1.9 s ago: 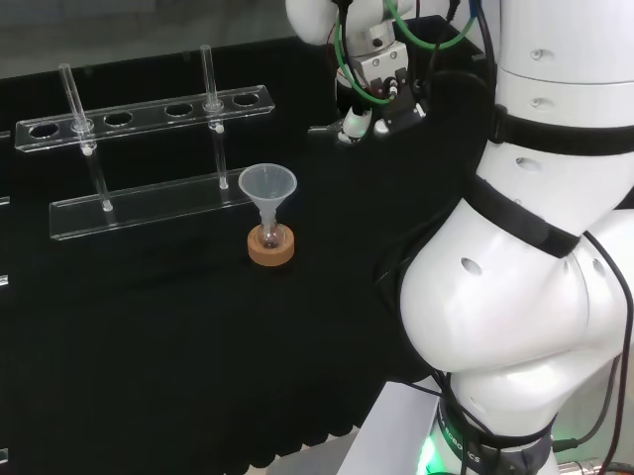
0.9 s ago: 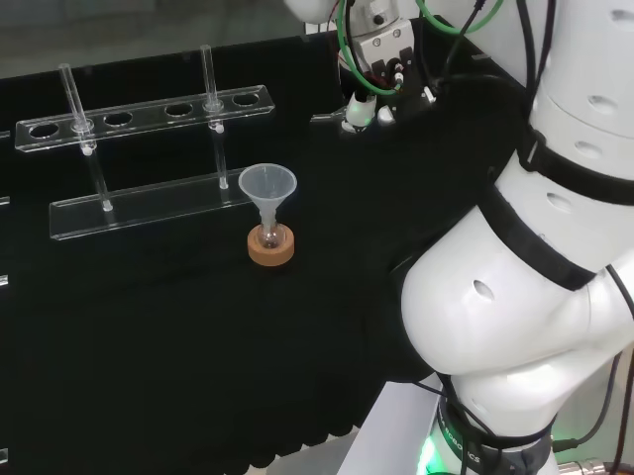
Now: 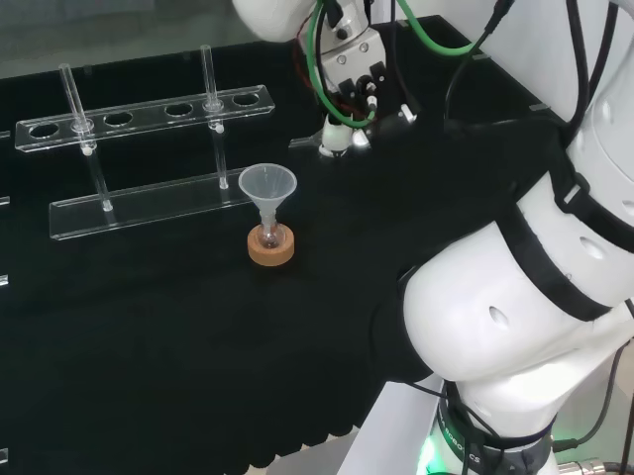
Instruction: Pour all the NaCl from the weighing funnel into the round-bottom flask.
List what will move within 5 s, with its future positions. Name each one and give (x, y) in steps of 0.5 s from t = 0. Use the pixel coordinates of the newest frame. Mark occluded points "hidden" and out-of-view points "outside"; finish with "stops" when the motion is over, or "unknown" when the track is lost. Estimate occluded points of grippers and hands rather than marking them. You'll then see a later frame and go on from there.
clear glass weighing funnel: (317, 140) (305, 153) (296, 164) (295, 166) (295, 167) (293, 167) (285, 167) (271, 146) (285, 152) (300, 157) (293, 164)
robot's hand: (341, 155) (328, 170) (324, 176) (322, 177) (323, 176) (322, 173) (318, 173) (299, 153) (309, 148) (340, 162) (314, 165)

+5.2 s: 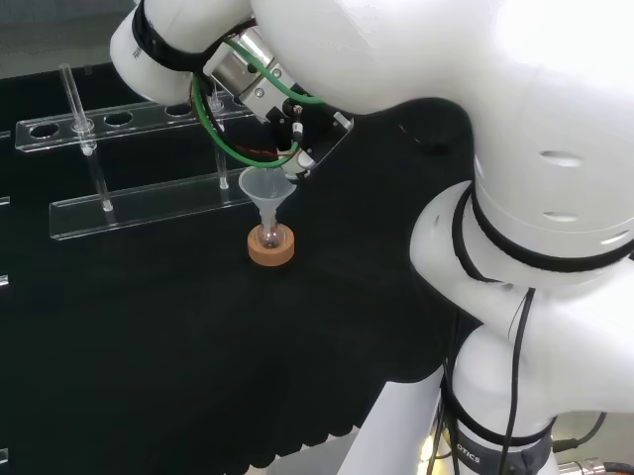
robot's hand: (312, 165) (315, 163) (315, 158) (317, 154) (314, 150) (311, 145) (307, 142) (301, 139) (300, 135) stops

